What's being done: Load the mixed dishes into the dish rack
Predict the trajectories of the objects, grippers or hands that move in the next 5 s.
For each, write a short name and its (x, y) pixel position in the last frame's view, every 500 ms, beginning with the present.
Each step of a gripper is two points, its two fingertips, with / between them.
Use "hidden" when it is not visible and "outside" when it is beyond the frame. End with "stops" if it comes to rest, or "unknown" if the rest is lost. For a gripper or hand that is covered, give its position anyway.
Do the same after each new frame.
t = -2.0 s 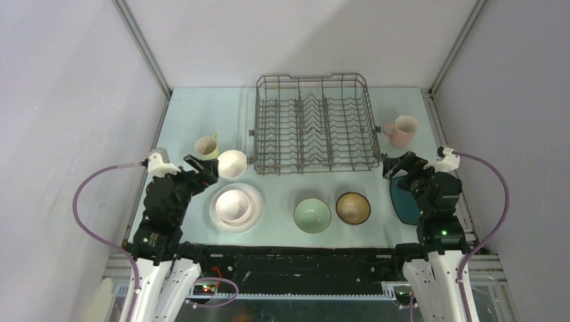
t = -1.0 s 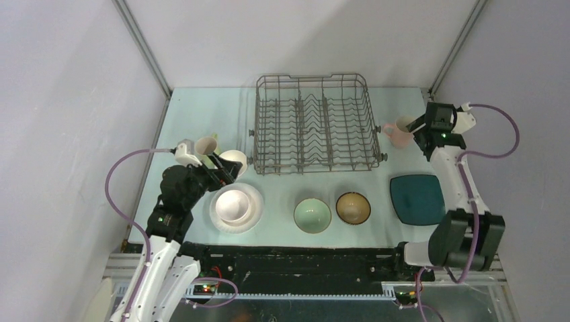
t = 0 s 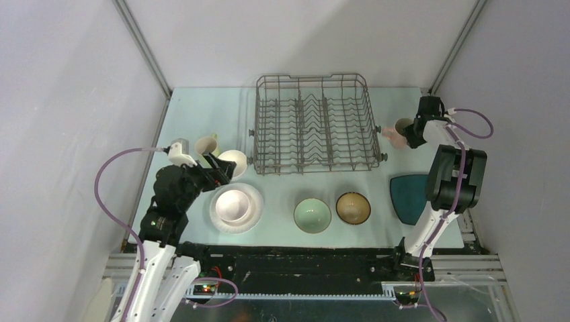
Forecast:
pink mug: (401, 133) (407, 127) (403, 135) (399, 144) (398, 148) (398, 148) (398, 148) (398, 148) (402, 145) (402, 130) (344, 118)
robot's left gripper: (213, 169)/(234, 163) (209, 171)/(231, 165) (210, 172)/(232, 165) (211, 172)/(232, 165) (211, 172)/(232, 165) (213, 173)/(234, 166) (217, 175)/(238, 168) (220, 174)/(240, 167) (221, 172)/(241, 164) (233, 166)/(250, 159) (256, 154)/(268, 152)
robot's right gripper: (407, 137)/(410, 143) (416, 139)/(417, 140) (412, 143)/(413, 145) (407, 153)/(410, 158) (404, 142)/(418, 162) (413, 136)/(430, 158) (404, 165)/(424, 186) (406, 144)/(417, 166) (406, 150)/(409, 157) (423, 136)/(423, 137) (353, 116)/(354, 116)

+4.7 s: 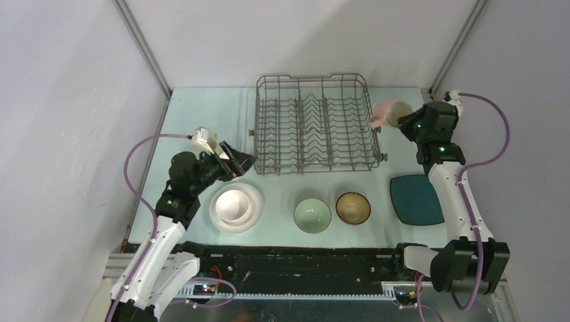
pink mug: (391, 114) (323, 124) (296, 134) (286, 133) (284, 136) (270, 149) (273, 125) (289, 101) hidden hidden (272, 101)
robot's left gripper: (242, 162)/(257, 157) (267, 152)/(278, 153) (292, 151)/(296, 155) (301, 154)/(302, 156) (299, 161)/(299, 162) (276, 173)/(278, 174) (266, 144)/(269, 144) (278, 116)/(280, 116) (266, 113)/(268, 114) (266, 115)/(272, 115) (261, 106)/(276, 107)
robot's right gripper: (401, 120)/(401, 120) (329, 122)/(329, 122) (302, 127)/(302, 127) (292, 126)/(292, 126) (292, 136)/(297, 129) (311, 141)/(323, 134) (340, 138)/(361, 139) (343, 143)/(365, 145) stops

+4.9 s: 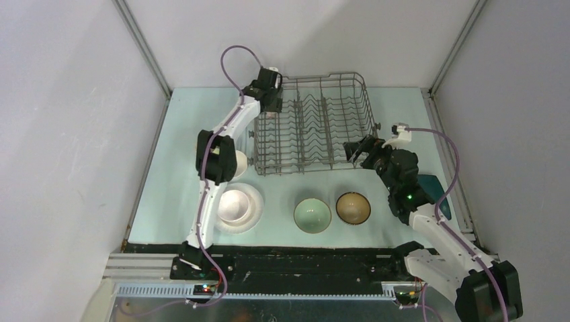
robot's left gripper: (261, 107)/(276, 108) (254, 87)/(277, 88) (239, 110)/(265, 110) (240, 155)/(263, 153) (243, 165)/(266, 163) (245, 157)/(268, 155) (231, 161)/(254, 156) (215, 174)/(234, 162) (207, 179)/(221, 163) (209, 187)/(218, 173) (215, 182)/(220, 175)
robot's right gripper: (345, 142)/(367, 146) (344, 145)/(366, 149) (337, 142)/(358, 145) (329, 141)/(351, 142) (316, 151)/(338, 148) (305, 166)/(324, 161) (307, 169)/(326, 163) (307, 172)/(327, 166) (306, 158)/(327, 150) (294, 160)/(313, 149) (296, 162)/(315, 151)

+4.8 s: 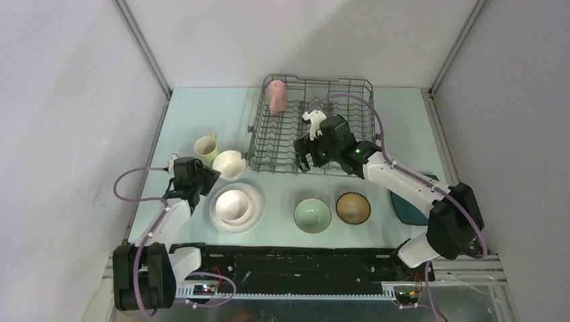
small white bowl: (230, 165) (223, 168) (215, 164) (238, 153) (255, 146) (257, 145) (259, 144) (272, 140) (302, 129) (341, 116) hidden
robot's left gripper: (213, 182)/(218, 173) (213, 180)/(213, 180) (204, 177)/(204, 177) (219, 160)/(219, 160) (244, 153)/(244, 153) (247, 153)/(247, 153) (248, 153)/(248, 153) (250, 152)/(251, 150) (248, 156)/(254, 150) (242, 161)/(261, 154) (262, 150)/(284, 153)
robot's right gripper: (296, 163)/(315, 152) (296, 161)/(315, 151) (296, 160)/(315, 150) (293, 159)/(313, 148) (275, 153)/(289, 144) (261, 159)/(274, 152) (258, 157)/(270, 151) (264, 151)/(277, 147) (296, 138)/(312, 137) (328, 126)/(347, 122) (340, 122)/(358, 112)

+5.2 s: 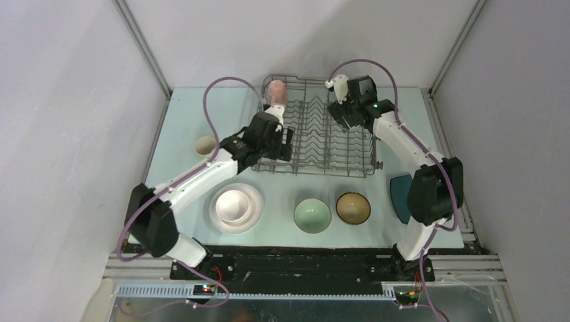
robot's left gripper: (270, 146)/(291, 151) (264, 162)/(285, 166) (256, 155)/(278, 157) (249, 156)/(271, 156) (249, 159)/(270, 158) (251, 161)/(273, 160) (252, 162)/(273, 161) (251, 162)/(272, 161) (252, 162)/(273, 161) (250, 159)/(271, 158) (252, 168)/(273, 168)
robot's right gripper: (343, 123)/(359, 110) (351, 116)/(359, 99) (353, 117)/(358, 100) (351, 116)/(356, 99) (352, 110)/(357, 92) (353, 109)/(358, 92) (351, 111)/(356, 95) (348, 113)/(356, 93) (344, 119)/(353, 99) (337, 109)/(356, 91) (323, 132)/(346, 127)

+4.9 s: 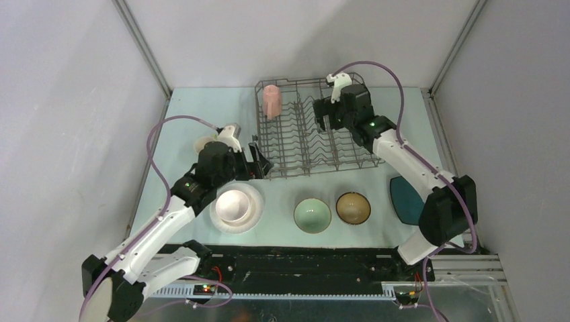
brown bowl: (353, 208) (353, 208) (353, 208) (353, 208) (353, 208) (349, 205) (358, 197) (348, 184) (331, 174) (328, 171) (326, 168)
robot's left gripper: (251, 164)/(272, 164) (252, 169)/(273, 169) (258, 169)/(279, 170) (264, 171)/(284, 172) (264, 171)/(284, 172) (265, 173)/(284, 174) (265, 173)/(285, 175) (280, 169)/(296, 173) (302, 166)/(315, 167) (310, 167)/(321, 167) (313, 170)/(322, 170)
robot's right gripper: (318, 120)/(342, 111) (343, 163)/(366, 161) (352, 184)/(374, 191) (344, 199)/(363, 202) (360, 201)/(379, 208) (362, 211)/(362, 212) (368, 203)/(369, 203) (357, 188)/(357, 188) (339, 177)/(339, 177) (335, 174)/(336, 174) (333, 171)/(333, 171)

